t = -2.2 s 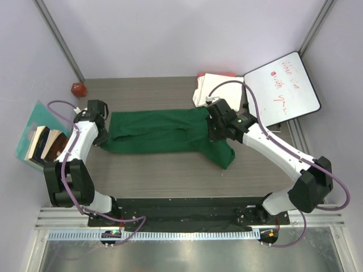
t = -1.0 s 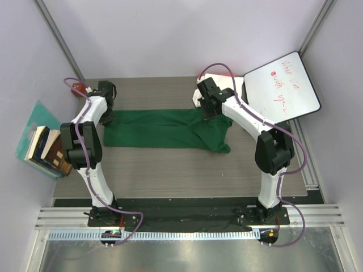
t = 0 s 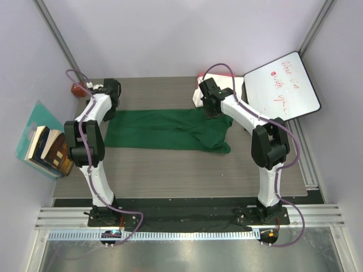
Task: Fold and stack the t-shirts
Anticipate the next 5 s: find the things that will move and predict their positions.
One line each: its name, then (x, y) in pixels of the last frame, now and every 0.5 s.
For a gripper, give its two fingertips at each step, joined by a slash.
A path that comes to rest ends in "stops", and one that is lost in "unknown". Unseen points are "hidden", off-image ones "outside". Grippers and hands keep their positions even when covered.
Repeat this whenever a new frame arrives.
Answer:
green t-shirt: (169, 130) (169, 130) (169, 130) (169, 130) (169, 130) (169, 129) (168, 130) (168, 133) (168, 135) stops
robot's left gripper: (93, 123)/(104, 120) (126, 130)/(138, 129) (130, 141)/(141, 139) (130, 141)/(141, 139) (130, 141)/(141, 140) (131, 141)/(141, 140) (131, 140)/(140, 140) (129, 143)/(138, 142) (128, 147)/(137, 146) stops
robot's right gripper: (210, 118)/(213, 117) (214, 124)/(222, 123) (224, 143)/(234, 142) (224, 152)/(238, 152) (219, 150)/(235, 150) (220, 149)/(226, 149) (221, 134)/(221, 134) (223, 136)/(224, 136) (224, 149)/(226, 149) (229, 156)/(232, 156) (232, 150)/(233, 150)

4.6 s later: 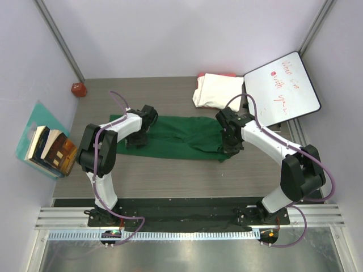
robot's left gripper: (127, 148)/(137, 147) (127, 148)/(136, 147) (127, 148)/(136, 147) (127, 148)/(136, 147) (127, 148)/(136, 147) (127, 149)/(136, 148) (128, 149)/(136, 148) (127, 151)/(135, 150) (123, 153)/(134, 152) (130, 141)/(143, 139) (142, 144)/(155, 143)
robot's right gripper: (230, 155)/(231, 155) (231, 149)/(236, 149) (231, 149)/(238, 149) (222, 145)/(222, 145) (217, 156)/(217, 156) (217, 153)/(217, 153) (220, 148)/(220, 148) (222, 145)/(222, 145) (221, 138)/(227, 137) (219, 157)/(228, 157) (217, 163)/(227, 164)

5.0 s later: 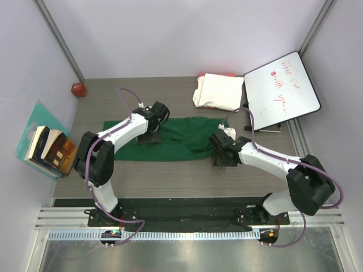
robot's left gripper: (141, 144)/(154, 143) (152, 152)/(163, 152) (152, 153)/(163, 153) (153, 153)/(163, 153) (149, 153)/(159, 153) (148, 153)/(158, 153) (145, 153)/(157, 153) (144, 153)/(157, 153) (144, 153)/(157, 152) (140, 148)/(157, 149) (123, 148)/(139, 146)
robot's right gripper: (218, 164)/(228, 164) (215, 161)/(224, 161) (217, 157)/(225, 156) (221, 154)/(221, 154) (230, 155)/(231, 155) (232, 155)/(233, 155) (241, 146)/(247, 146) (225, 141)/(225, 141) (227, 162)/(227, 162) (227, 167)/(227, 167) (230, 165)/(230, 165)

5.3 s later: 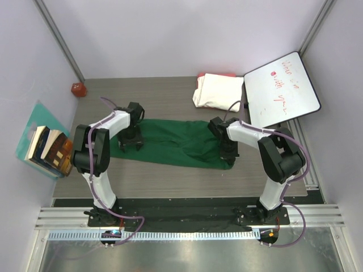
green t-shirt: (168, 142) (161, 143) (154, 144) (147, 146) (145, 151) (151, 151) (157, 148) (156, 148) (153, 149) (152, 149) (155, 149)
robot's left gripper: (125, 151)/(136, 149) (120, 164)/(130, 161) (125, 166)/(134, 164) (134, 167)/(144, 166) (141, 169)/(150, 169) (151, 167)/(160, 168) (158, 158)/(167, 158) (157, 158)/(166, 158) (158, 161)/(163, 161) (155, 162)/(166, 163) (159, 160)/(171, 161)
robot's right gripper: (232, 163)/(232, 163) (224, 149)/(224, 149) (202, 124)/(202, 124) (187, 114)/(187, 114) (179, 111)/(179, 111) (179, 107)/(181, 107) (195, 104)/(198, 104) (191, 115)/(194, 115) (188, 120)/(188, 120) (179, 108)/(181, 108) (188, 101)/(194, 102)

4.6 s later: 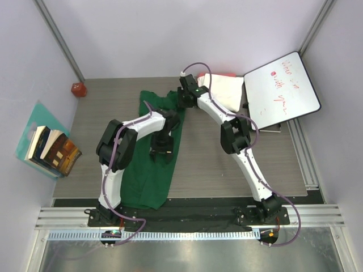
green t-shirt: (152, 150) (156, 149) (158, 148) stops
robot's left gripper: (156, 162)/(167, 163) (159, 160)/(172, 160) (159, 131)/(173, 129) (160, 111)/(173, 109) (164, 114)/(176, 111) (159, 122)/(171, 120) (161, 132)/(173, 130) (166, 133)/(177, 131) (161, 128)/(173, 125) (161, 117)/(173, 114) (159, 116)/(169, 113)
robot's right gripper: (179, 107)/(184, 106) (188, 102)/(194, 102) (193, 101)/(200, 101) (200, 131)/(206, 131) (202, 135)/(206, 136) (196, 142)/(203, 142) (197, 144)/(203, 144) (197, 147)/(204, 147) (195, 150)/(202, 150) (196, 153)/(203, 153) (197, 152)/(202, 152)

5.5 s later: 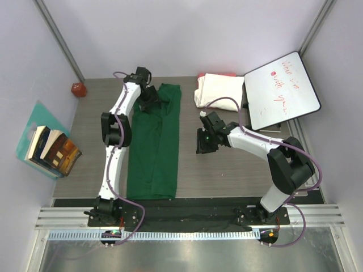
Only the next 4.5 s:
green t-shirt: (154, 142) (152, 139) (151, 137) (151, 137) (151, 137) (151, 137) (151, 137) (151, 136) (151, 134) (151, 128)
robot's left gripper: (150, 113)/(160, 108) (147, 111)/(157, 104) (126, 132)/(139, 123) (125, 160)/(139, 152) (122, 170)/(135, 161) (124, 177)/(135, 167) (128, 182)/(139, 170) (131, 182)/(137, 175) (132, 169)/(133, 168) (133, 156)/(133, 156)
robot's right gripper: (197, 152)/(202, 152) (195, 157)/(202, 157) (181, 163)/(188, 163) (172, 174)/(179, 173) (171, 180)/(178, 179) (171, 181)/(178, 180) (166, 179)/(172, 179) (165, 180)/(166, 180) (168, 180)/(168, 180) (163, 169)/(163, 169)

